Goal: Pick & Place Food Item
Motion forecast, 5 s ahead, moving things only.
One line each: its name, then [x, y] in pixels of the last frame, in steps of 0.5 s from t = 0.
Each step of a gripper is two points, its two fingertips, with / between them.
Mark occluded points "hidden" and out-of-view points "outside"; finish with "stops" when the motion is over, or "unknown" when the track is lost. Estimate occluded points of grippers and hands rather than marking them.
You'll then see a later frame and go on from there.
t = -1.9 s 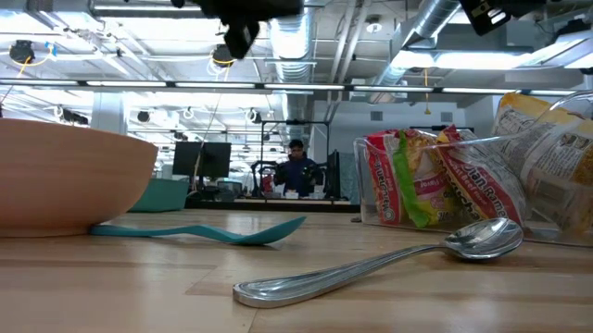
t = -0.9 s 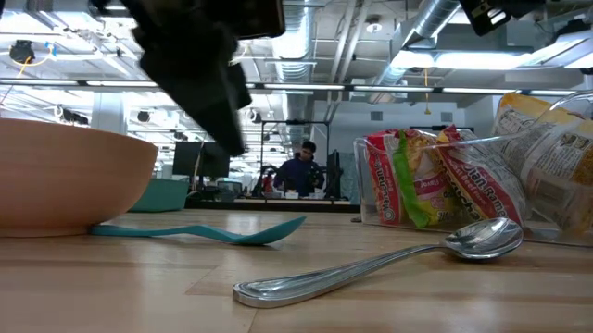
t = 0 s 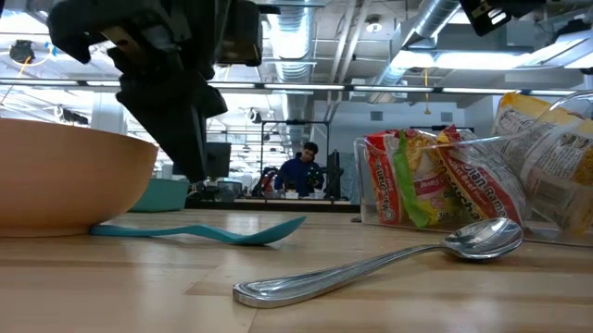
robot's left gripper: [202, 184]/[202, 184] [210, 183]/[207, 182] [277, 108]/[276, 106] [240, 187]/[240, 187] [207, 213]/[206, 213] [226, 211]/[214, 211] [208, 228]/[194, 231] [202, 252]/[186, 258] [197, 236]/[185, 239] [202, 236]/[191, 239] [205, 243]/[194, 247]

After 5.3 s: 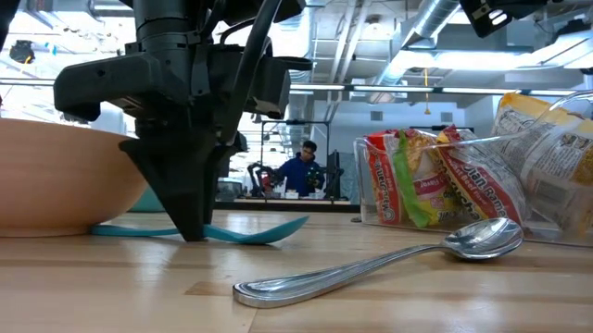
teal plastic spoon: [201, 231] [234, 152] [266, 73] [297, 37] [292, 69] [249, 95] [217, 103] [187, 131] [173, 158] [168, 176] [164, 189]
robot's left gripper: [202, 245]/[197, 247] [211, 227]/[208, 228] [286, 59]/[285, 57] [315, 34]/[315, 32] [301, 80]/[303, 79] [243, 90]/[245, 90] [214, 89]/[216, 89] [187, 136]/[189, 137] [174, 157]/[176, 157] [163, 176]/[165, 176] [161, 177]/[165, 178]

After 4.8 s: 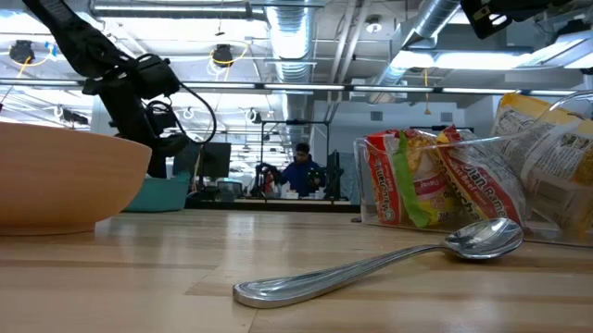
robot's left gripper: [161, 177]/[164, 177] [161, 177]/[166, 177] [182, 130]/[187, 129] [213, 59]/[217, 54] [237, 23]/[236, 14] outside outside outside outside outside [244, 4]/outside
robot's right gripper: [495, 5]/[494, 6] [495, 5]/[494, 6] [495, 5]/[494, 6] [495, 5]/[494, 6] [495, 4]/[494, 5] [495, 4]/[493, 5] outside [411, 38]/[410, 39] [405, 77]/[405, 78] [419, 89]/[419, 89] [415, 97]/[415, 98]

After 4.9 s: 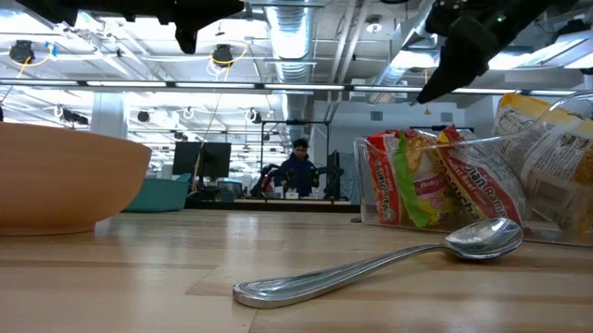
robot's left gripper: [244, 4]/outside [244, 3]/outside [245, 4]/outside [248, 33]/[249, 30] [246, 47]/[248, 42] stops
robot's right gripper: [418, 101]/[418, 101] [420, 104]/[420, 104] [427, 121]/[427, 121] [413, 168]/[413, 168] [410, 182]/[410, 182] [398, 198]/[398, 198] [396, 203]/[396, 203] [391, 213]/[391, 213] [378, 206]/[378, 206] [377, 195]/[377, 195] [364, 201]/[364, 201]

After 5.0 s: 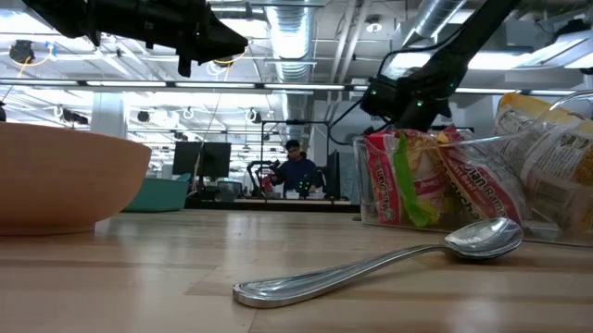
robot's right gripper: [364, 201]/[364, 201] [353, 206]/[353, 206] [370, 210]/[370, 210] [368, 186]/[368, 186] [377, 181]/[377, 181] [377, 180]/[377, 180] [370, 179]/[370, 179] [367, 177]/[374, 179] [376, 181]/[384, 182] [380, 196]/[388, 198] [367, 203]/[374, 205]

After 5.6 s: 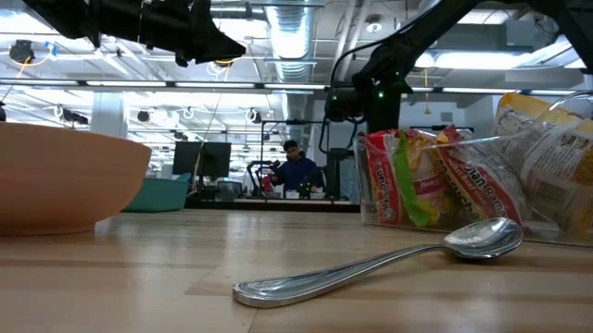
dark metal utensil: hidden hidden hidden hidden hidden hidden hidden hidden hidden [336, 140] [334, 90]
robot's right gripper: [371, 202]/[379, 203] [377, 206]/[384, 207] [377, 215]/[385, 216] [377, 216]/[383, 217] [379, 216]/[381, 216] [370, 207]/[371, 207] [368, 201]/[369, 201] [368, 201]/[368, 201] [363, 201]/[364, 201] [344, 158]/[345, 159] [337, 94]/[337, 94]

